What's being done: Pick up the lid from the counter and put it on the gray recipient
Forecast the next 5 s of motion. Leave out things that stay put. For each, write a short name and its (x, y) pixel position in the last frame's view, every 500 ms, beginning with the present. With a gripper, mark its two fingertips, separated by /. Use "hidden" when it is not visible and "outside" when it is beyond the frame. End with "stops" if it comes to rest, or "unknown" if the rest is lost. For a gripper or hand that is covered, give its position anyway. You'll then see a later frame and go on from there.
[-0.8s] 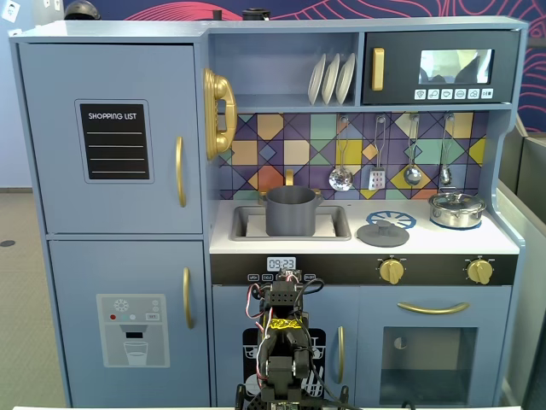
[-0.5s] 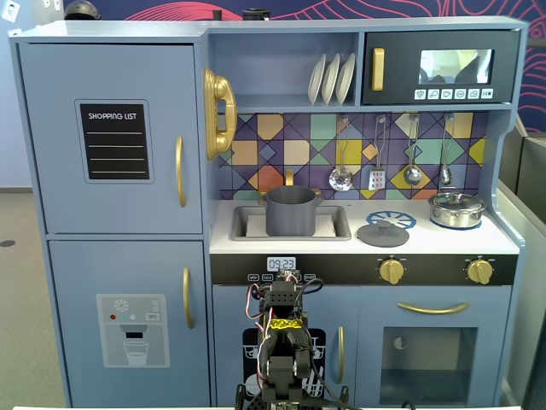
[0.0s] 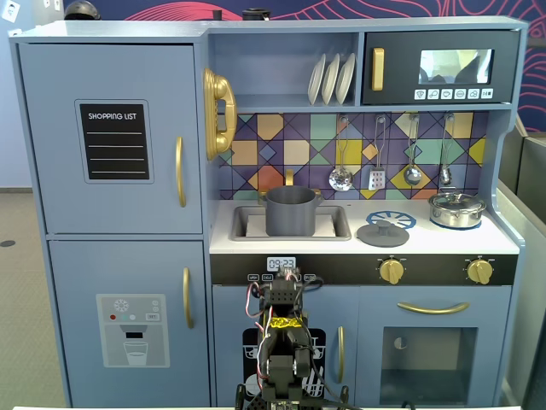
gray pot lid: (383, 234) (383, 234) (383, 234) (383, 234) (384, 234) (386, 235) (388, 228) (386, 191) (312, 175) (293, 186) (292, 189)
black robot gripper: (288, 302)/(293, 302) (299, 247)/(305, 248) (332, 239)/(344, 240) (365, 232)/(383, 231) (380, 229)/(398, 228) (384, 229)/(397, 229) (386, 222)/(395, 222) (381, 184)/(392, 185) (307, 168)/(317, 169) (288, 178)/(297, 179) (288, 181)/(296, 181)

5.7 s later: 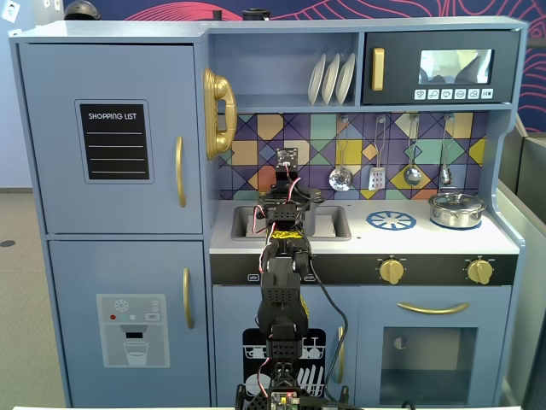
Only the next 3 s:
black robot gripper: (287, 184)/(295, 185) (286, 186)/(299, 186) (283, 188)/(303, 188) (283, 208)/(298, 209) (294, 285)/(300, 286) (290, 302)/(295, 302) (289, 306)/(294, 306)

